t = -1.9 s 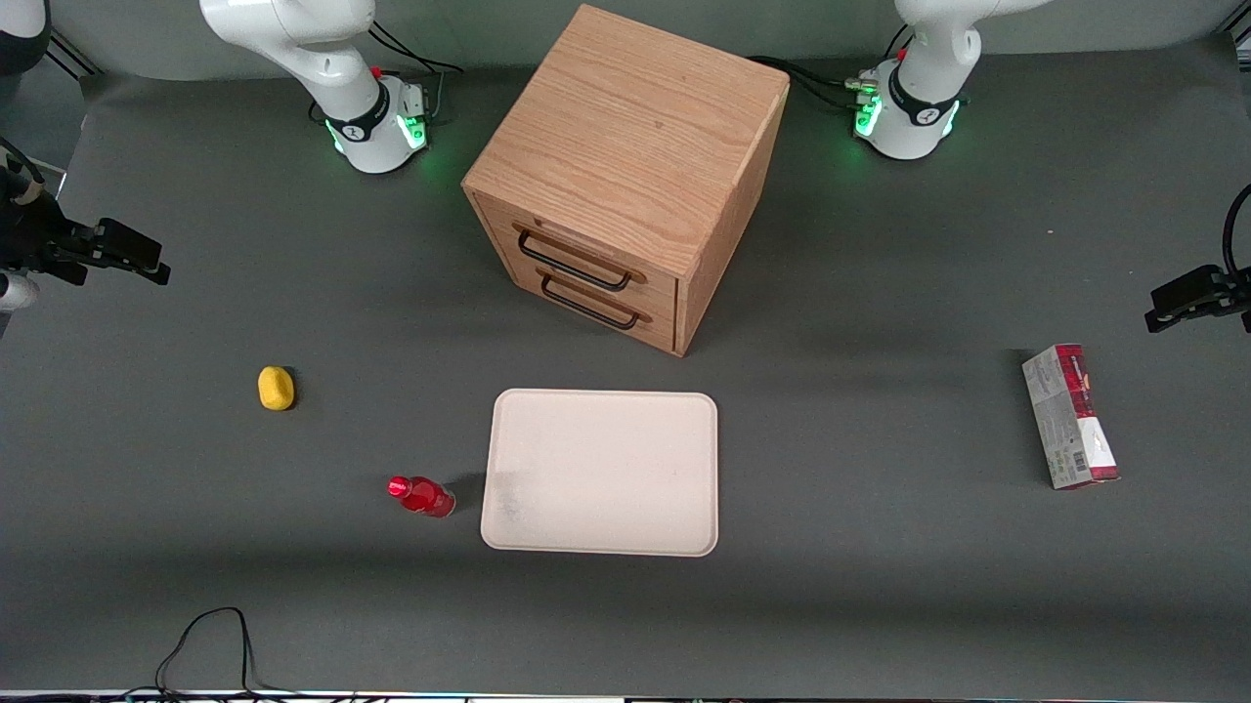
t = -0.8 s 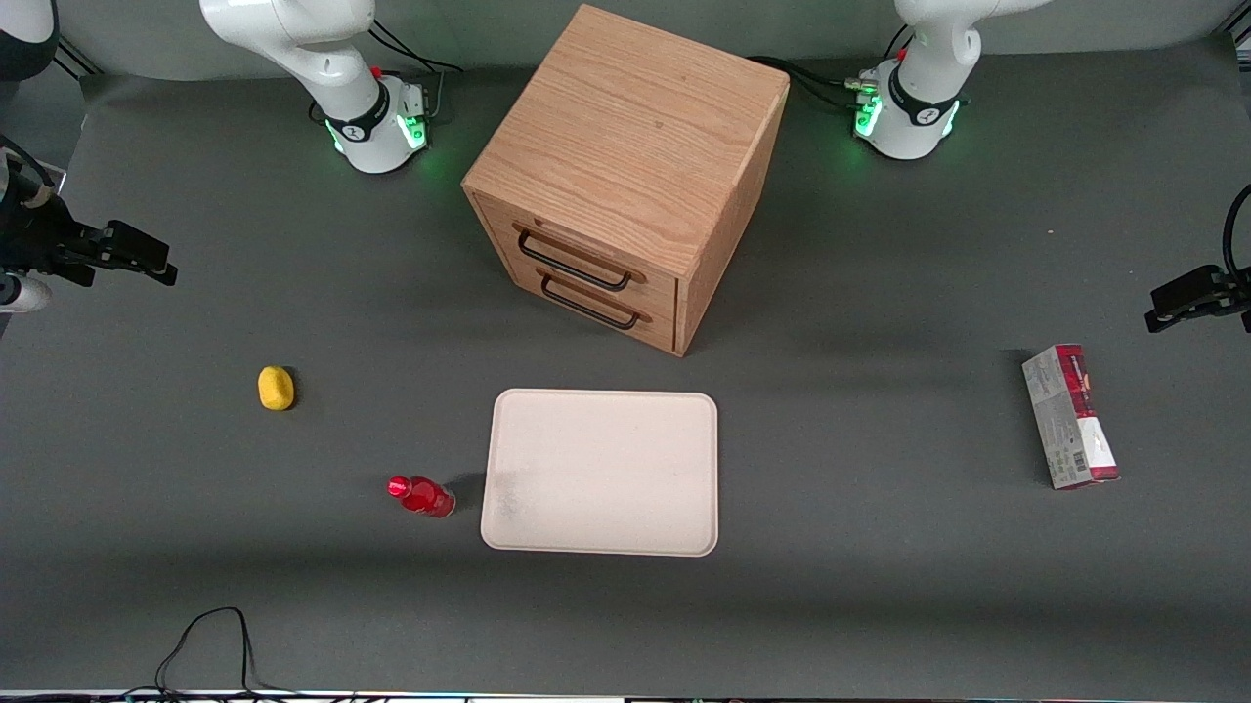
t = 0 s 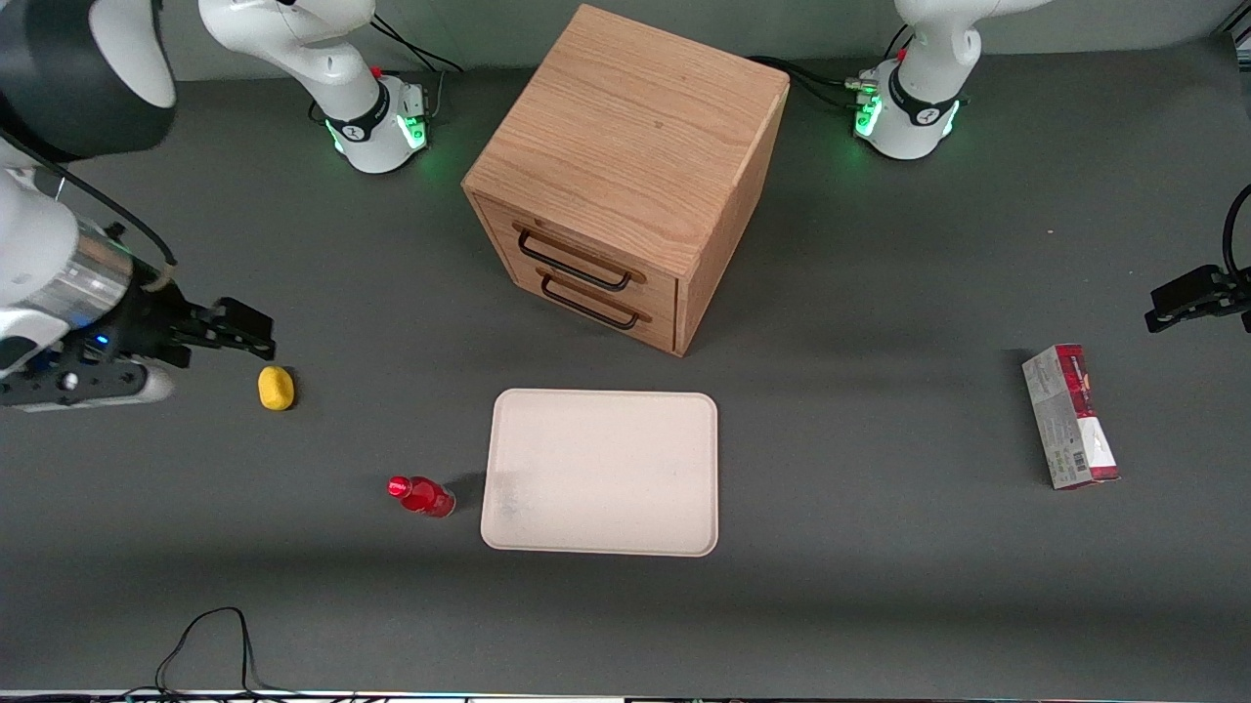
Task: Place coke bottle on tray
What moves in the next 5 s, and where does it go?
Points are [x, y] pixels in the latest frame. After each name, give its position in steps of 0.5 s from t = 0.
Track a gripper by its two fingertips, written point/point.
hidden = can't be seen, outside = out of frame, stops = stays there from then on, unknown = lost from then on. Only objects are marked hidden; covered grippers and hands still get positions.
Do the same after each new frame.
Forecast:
red coke bottle: [424, 496] [424, 496] [424, 496] [424, 496] [424, 496] [424, 496] [421, 494] [399, 481] [378, 467] [335, 414] [370, 405]
left gripper: [272, 353]/[270, 322] [326, 386]/[328, 356] [373, 423]/[375, 399] [410, 471]/[412, 451] [416, 480]/[418, 462] [421, 489]/[423, 472] [421, 493]/[424, 477] [395, 477]/[398, 461] [369, 462]/[373, 444] [315, 402]/[319, 381] [355, 389]/[360, 368]

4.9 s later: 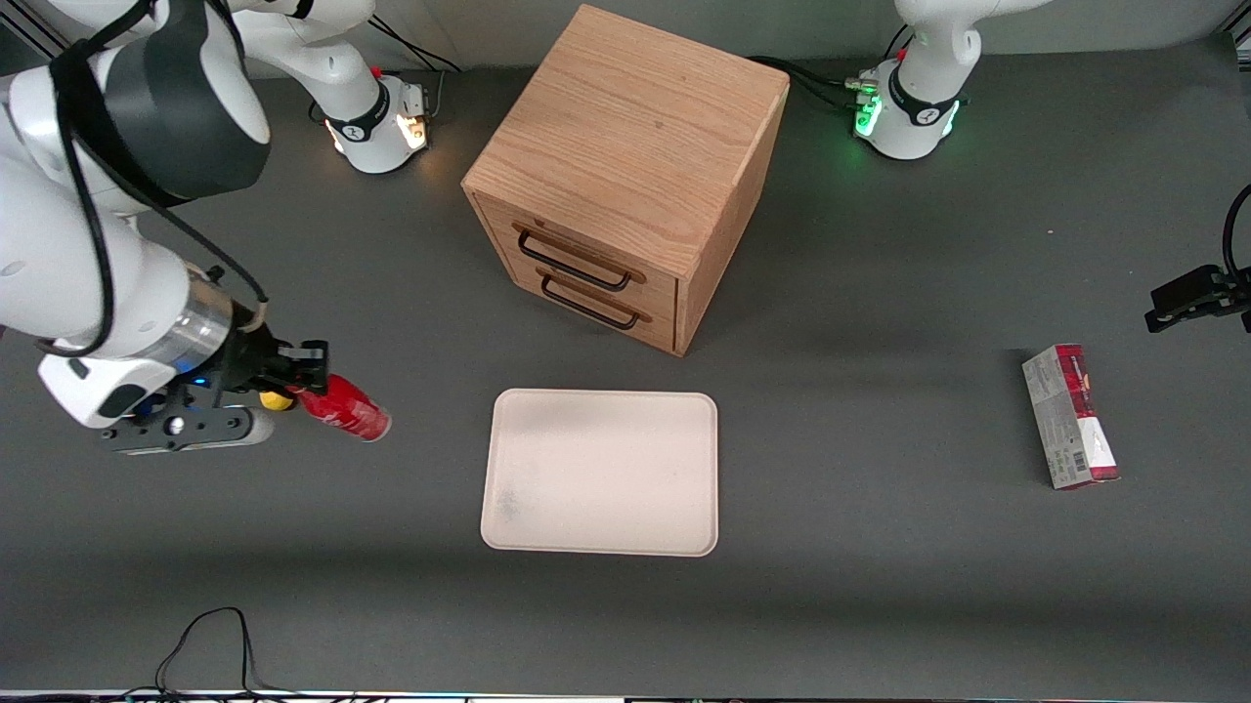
red coke bottle: [342, 404] [439, 410] [474, 455] [498, 485] stops
left gripper: [323, 391]/[326, 369] [433, 388]/[441, 369] [478, 446]/[483, 427] [508, 480]/[511, 462] [511, 472]/[514, 454] [515, 465]/[517, 446] [446, 408]/[449, 386] [350, 332]/[354, 306] [267, 295]/[267, 266] [197, 295]/[190, 264] [182, 293]/[175, 262]

